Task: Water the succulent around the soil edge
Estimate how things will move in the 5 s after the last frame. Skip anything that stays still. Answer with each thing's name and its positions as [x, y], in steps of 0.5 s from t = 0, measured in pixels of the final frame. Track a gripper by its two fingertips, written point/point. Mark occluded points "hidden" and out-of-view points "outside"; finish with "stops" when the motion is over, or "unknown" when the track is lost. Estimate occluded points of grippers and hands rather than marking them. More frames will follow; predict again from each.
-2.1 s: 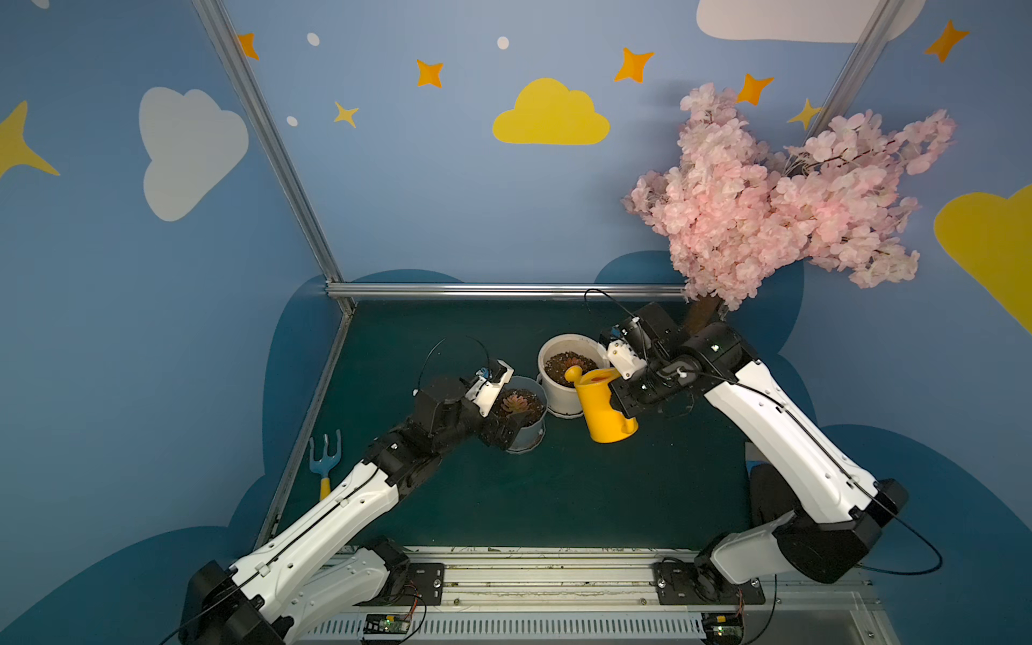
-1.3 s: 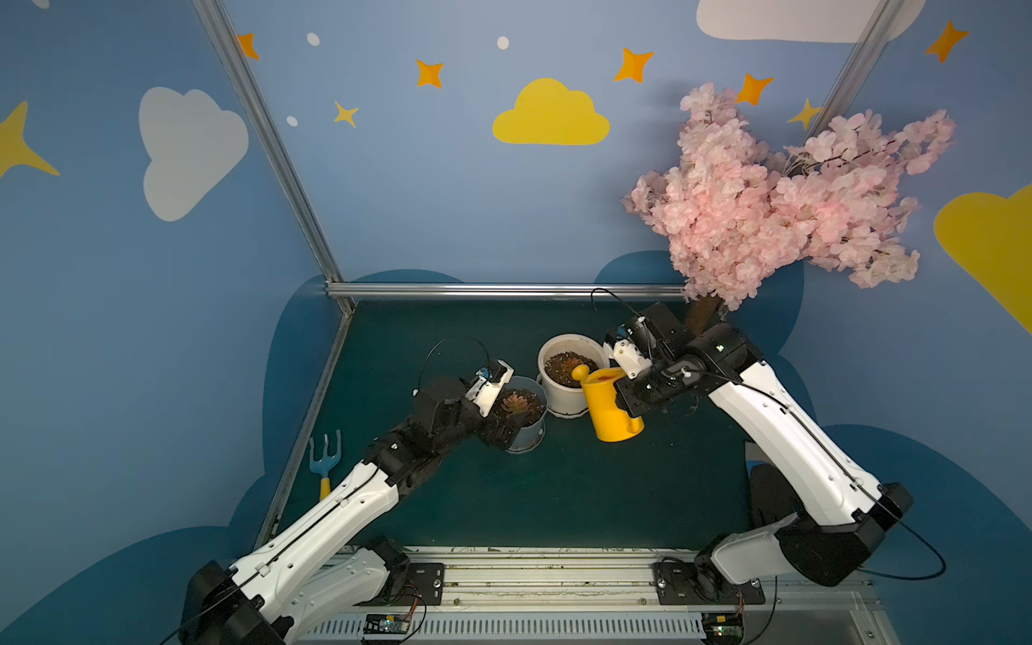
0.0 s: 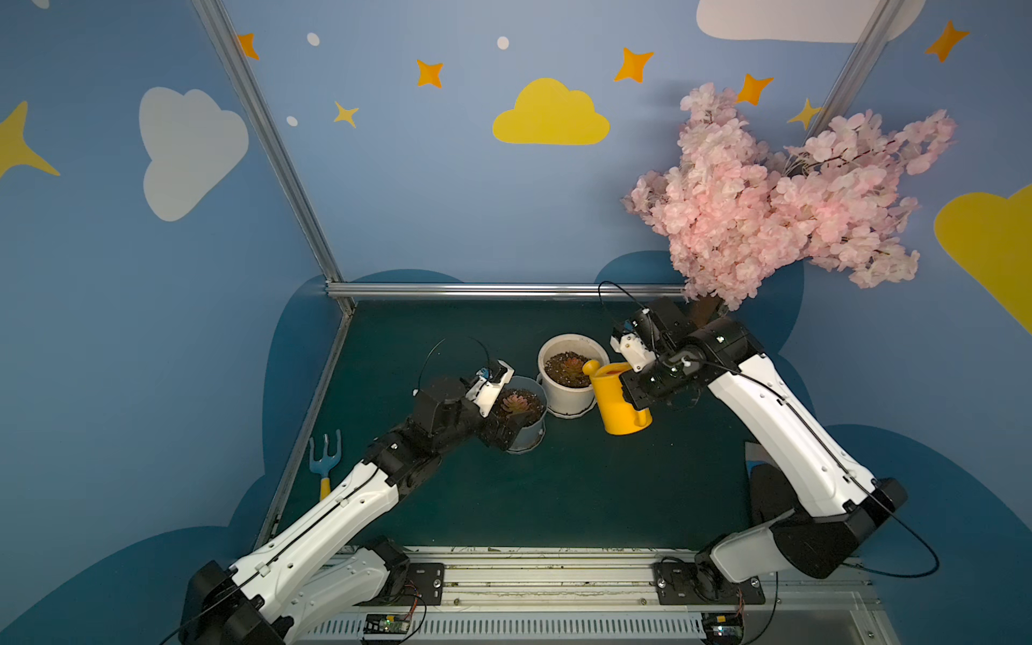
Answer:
yellow watering can: [619, 397] [619, 392] [618, 387] [614, 382] [611, 379] [606, 376] [601, 374] [596, 374] [592, 377] [587, 382] [590, 389]
right gripper: [630, 402]/[635, 393] [630, 397]/[635, 389] [629, 392]/[634, 384] [626, 385]/[630, 377] [622, 382]/[627, 374] [618, 377]/[622, 369] [613, 376]/[618, 368] [607, 376]/[612, 368] [604, 378]/[609, 370] [600, 382]/[605, 374] [603, 390]/[608, 382]

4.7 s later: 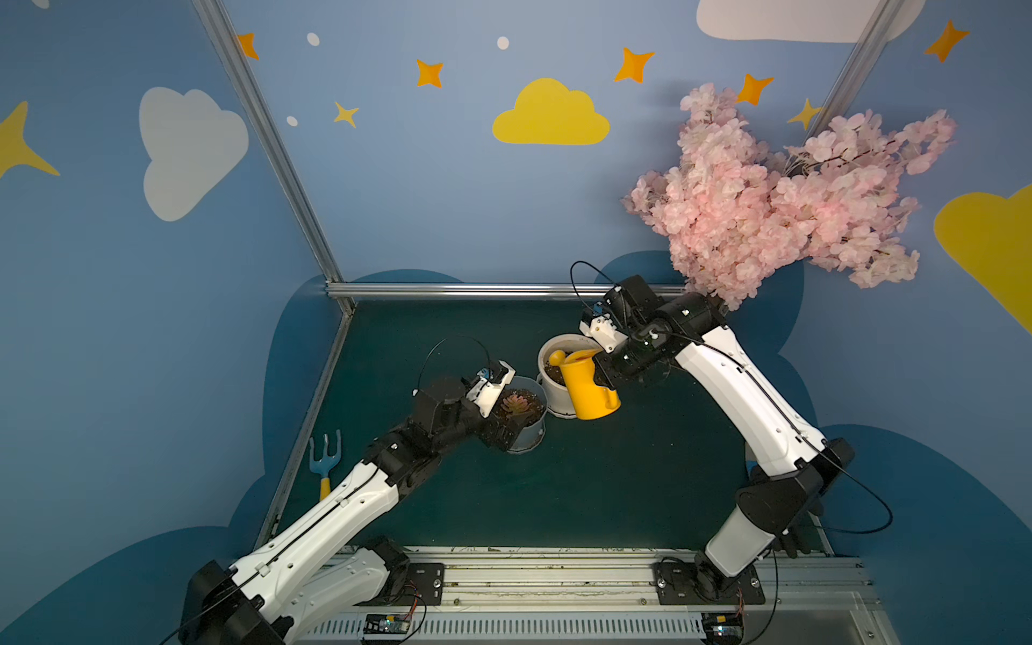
yellow watering can: [587, 384] [592, 392] [601, 400] [609, 406] [611, 403] [616, 402] [619, 397] [618, 389] [615, 384] [611, 380] [607, 375]
right gripper: [600, 384]/[605, 376] [605, 393]/[609, 385] [614, 403]/[618, 395] [622, 411]/[626, 403] [624, 410]/[629, 402] [629, 408]/[634, 400] [632, 402]/[637, 393] [630, 394]/[635, 386] [626, 388]/[631, 380] [622, 382]/[627, 374] [618, 377]/[623, 369]

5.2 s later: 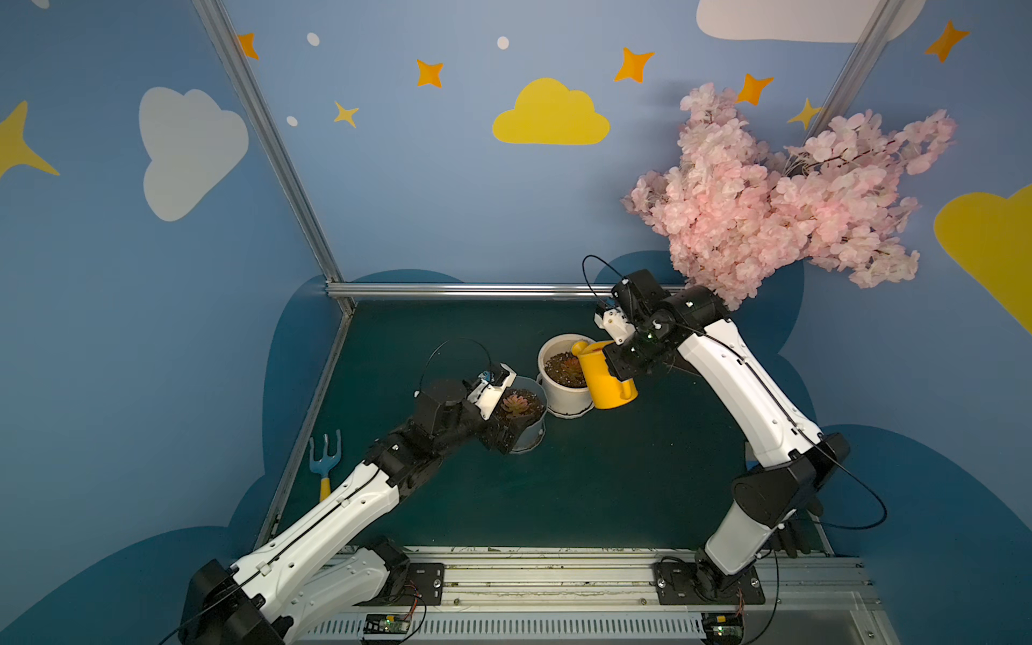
yellow watering can: [605, 374] [598, 374] [593, 377] [588, 379] [589, 378] [591, 376] [601, 368] [655, 381] [655, 415] [643, 426] [637, 432]
left gripper: [510, 447]/[522, 422] [510, 447]/[522, 422] [510, 447]/[522, 422] [510, 447]/[522, 422] [508, 448]/[522, 422] [507, 449]/[522, 422] [505, 451]/[521, 422] [513, 481]/[546, 448] [519, 500]/[558, 467] stops
right gripper: [614, 376]/[619, 368] [609, 376]/[614, 368] [604, 378]/[609, 370] [599, 380]/[604, 372] [601, 385]/[605, 377] [605, 391]/[608, 381] [615, 395]/[618, 384] [662, 419]/[668, 406] [658, 444]/[667, 435] [643, 453]/[653, 447] [635, 457]/[645, 451]

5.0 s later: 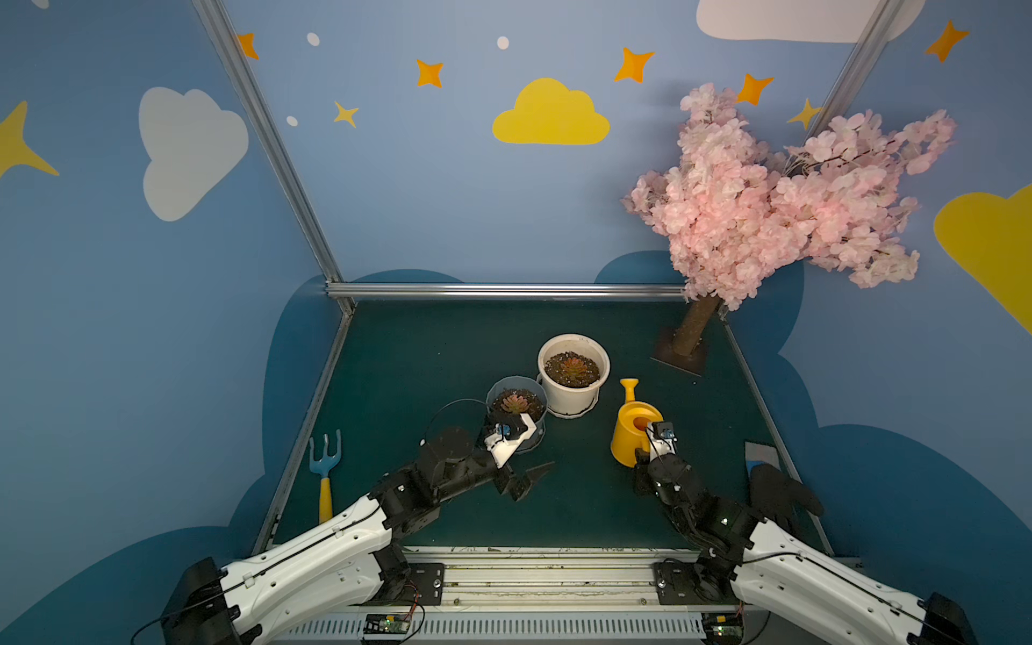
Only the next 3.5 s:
left gripper: [519, 498]/[555, 463] [518, 497]/[554, 462] [511, 483]/[542, 450] [473, 430]/[485, 404] [438, 427]/[442, 402] [447, 430]/[451, 404] stops
right gripper: [635, 456]/[645, 451] [635, 461]/[641, 447] [641, 459]/[646, 434] [673, 432]/[683, 396] [695, 415]/[710, 393] [668, 419]/[677, 399] [658, 418]/[661, 399] [656, 411]/[660, 393]

